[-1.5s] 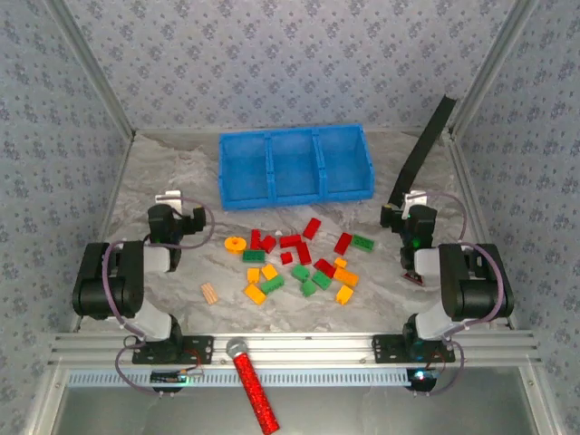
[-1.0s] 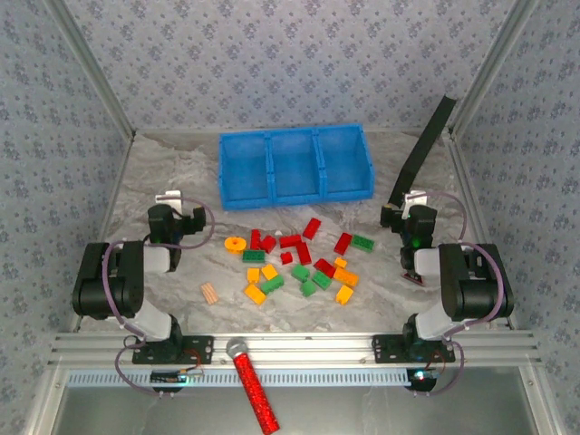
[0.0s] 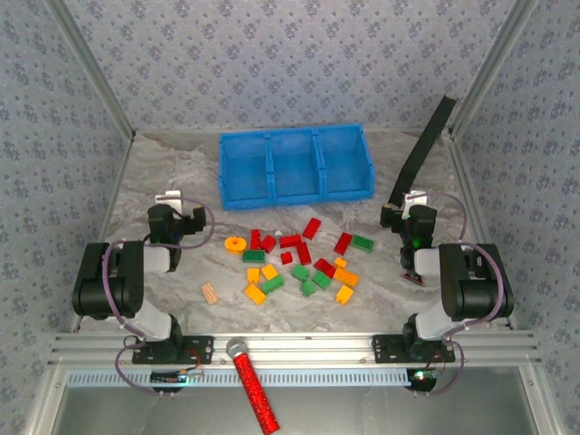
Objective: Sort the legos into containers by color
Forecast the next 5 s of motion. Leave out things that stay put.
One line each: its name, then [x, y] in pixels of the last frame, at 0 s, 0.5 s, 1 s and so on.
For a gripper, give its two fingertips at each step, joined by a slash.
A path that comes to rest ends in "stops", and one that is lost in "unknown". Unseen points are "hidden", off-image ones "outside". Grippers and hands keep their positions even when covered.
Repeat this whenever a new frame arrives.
long green brick: [362, 243] [362, 243] [362, 243] [362, 243] hidden hidden hidden [351, 169] [348, 172] stops
robot's left gripper: [167, 211]/[197, 208] [167, 210]/[197, 208] [172, 178]/[204, 179] [179, 187]/[210, 190] [187, 187]/[218, 194] [186, 188]/[217, 194] [180, 187]/[212, 193] [180, 186]/[212, 192] [185, 191]/[217, 197] [187, 190]/[219, 197] [184, 186]/[216, 191]
robot's right gripper: [390, 206]/[422, 209] [386, 208]/[417, 208] [344, 211]/[367, 192] [348, 246]/[362, 224] [353, 258]/[361, 239] [357, 247]/[360, 240] [356, 189]/[362, 183] [346, 168]/[354, 164] [343, 176]/[350, 173] [338, 169]/[351, 165] [347, 193]/[366, 192]

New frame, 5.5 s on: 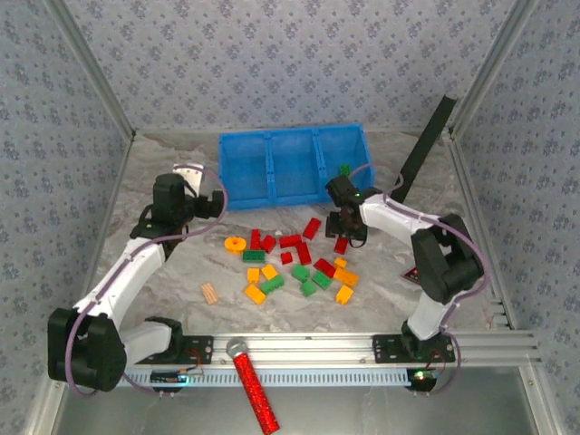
long red brick: [342, 243] [343, 243] [322, 195] [303, 167] [302, 179] stops
round yellow piece: [236, 245] [236, 245] [236, 245] [236, 245] [236, 245] [236, 245] [236, 245] [236, 245] [236, 249] [237, 254] [236, 216]
robot's left gripper: [188, 186]/[220, 192] [185, 184]/[218, 188] [180, 192]/[214, 193] [198, 221]/[229, 217] [206, 258]/[234, 243] [203, 247]/[227, 226] [196, 252]/[215, 227] [220, 260]/[234, 236] [224, 261]/[234, 245] [224, 260]/[232, 249] [223, 218]/[232, 207]
robot's right gripper: [333, 233]/[351, 235] [338, 238]/[345, 238] [315, 179]/[323, 177] [293, 166]/[299, 162] [291, 177]/[299, 170] [288, 176]/[298, 168] [287, 171]/[297, 163] [289, 162]/[301, 154] [295, 170]/[307, 162] [299, 169]/[311, 162] [305, 171]/[317, 164]

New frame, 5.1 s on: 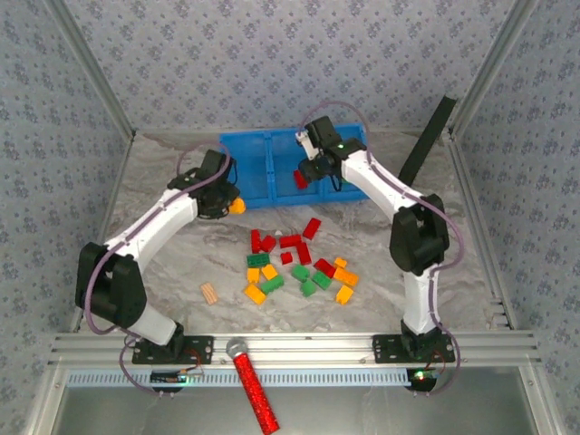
round yellow piece: [236, 206] [241, 177] [250, 181] [251, 185] stops
long red brick: [312, 228] [312, 228] [312, 228] [312, 228] [312, 228] [311, 228] [311, 228] [310, 227] [312, 230] [315, 233] [311, 203]
robot's left gripper: [221, 207]/[230, 195] [227, 175]/[237, 166] [239, 174]/[250, 168] [239, 181]/[251, 174] [237, 182]/[252, 175] [231, 155]/[249, 147] [213, 137]/[236, 129] [176, 148]/[205, 140] [155, 172]/[186, 164] [147, 179]/[179, 170] [180, 215]/[206, 210]
robot's right gripper: [308, 171]/[321, 164] [328, 195]/[343, 189] [329, 212]/[344, 206] [332, 226]/[347, 222] [321, 226]/[337, 227] [313, 230]/[329, 234] [306, 219]/[321, 224] [304, 218]/[319, 221] [307, 225]/[322, 227] [314, 228]/[319, 228] [305, 192]/[311, 189]

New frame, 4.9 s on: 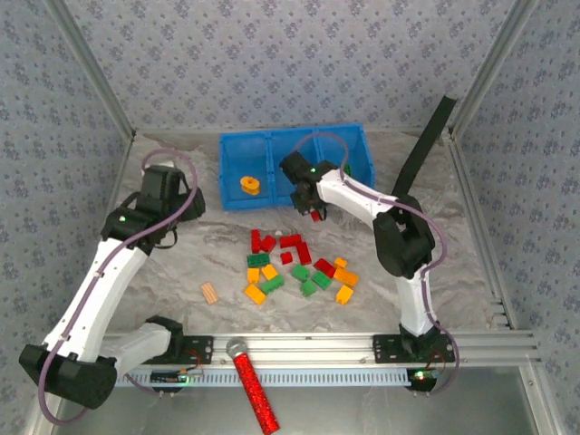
long red brick: [313, 211] [306, 172] [303, 173] [303, 176] stops
long green brick: [272, 285] [272, 285] [272, 285] [272, 285] [272, 285] [273, 286] [278, 292] [282, 296] stops
robot's left gripper: [168, 205]/[195, 198] [215, 258]/[239, 257] [236, 269]/[259, 273] [239, 270]/[260, 273] [244, 269]/[264, 271] [245, 270]/[265, 270] [235, 279]/[254, 279] [242, 276]/[252, 277] [236, 218]/[246, 218] [242, 173]/[252, 172] [243, 179]/[251, 178]
robot's right gripper: [309, 207]/[315, 204] [303, 167]/[308, 164] [298, 165]/[303, 162] [297, 170]/[302, 167] [292, 169]/[297, 166] [289, 171]/[299, 165] [289, 171]/[299, 165] [292, 175]/[303, 168] [301, 199]/[314, 192] [304, 254]/[318, 246] [318, 265]/[334, 260]

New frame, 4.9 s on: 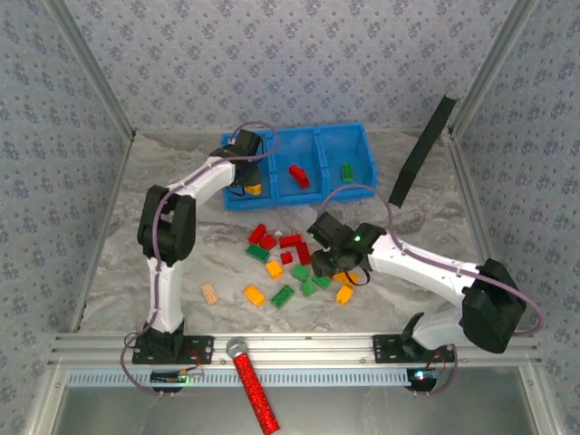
long red brick: [304, 253] [304, 253] hidden [304, 254] hidden hidden hidden hidden [300, 167] hidden hidden
robot's left gripper: [241, 180]/[250, 179] [243, 182]/[256, 181] [241, 170]/[258, 169] [237, 177]/[255, 175] [220, 225]/[239, 220] [223, 281]/[241, 271] [240, 293]/[256, 280] [249, 296]/[264, 281] [250, 297]/[264, 283] [244, 301]/[258, 288] [243, 305]/[257, 291]
robot's right gripper: [319, 266]/[335, 261] [309, 259]/[324, 255] [300, 255]/[316, 252] [297, 252]/[308, 249] [303, 244]/[311, 241] [299, 178]/[307, 175] [298, 163]/[305, 160] [292, 159]/[300, 157] stops

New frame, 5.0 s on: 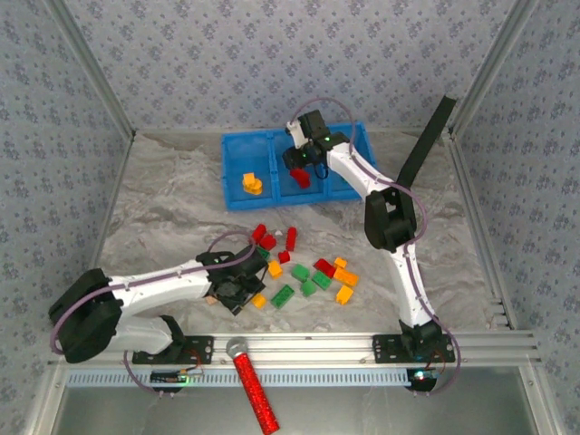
long yellow brick: [256, 297] [253, 298] [246, 270] [238, 190] hidden [266, 159] stops
robot's left gripper: [243, 305]/[257, 291] [246, 305]/[255, 297] [241, 266]/[248, 259] [237, 175]/[245, 170] [248, 173]/[256, 169] [253, 174]/[264, 169] [249, 167]/[265, 159] [240, 140]/[258, 132] [232, 146]/[252, 138] stops
robot's right gripper: [288, 161]/[299, 156] [289, 162]/[300, 157] [318, 181]/[332, 179] [318, 235]/[333, 231] [322, 273]/[339, 270] [313, 285]/[329, 281] [301, 291]/[317, 284] [297, 294]/[310, 285] [297, 295]/[310, 284] [301, 296]/[314, 284] [299, 293]/[306, 286]

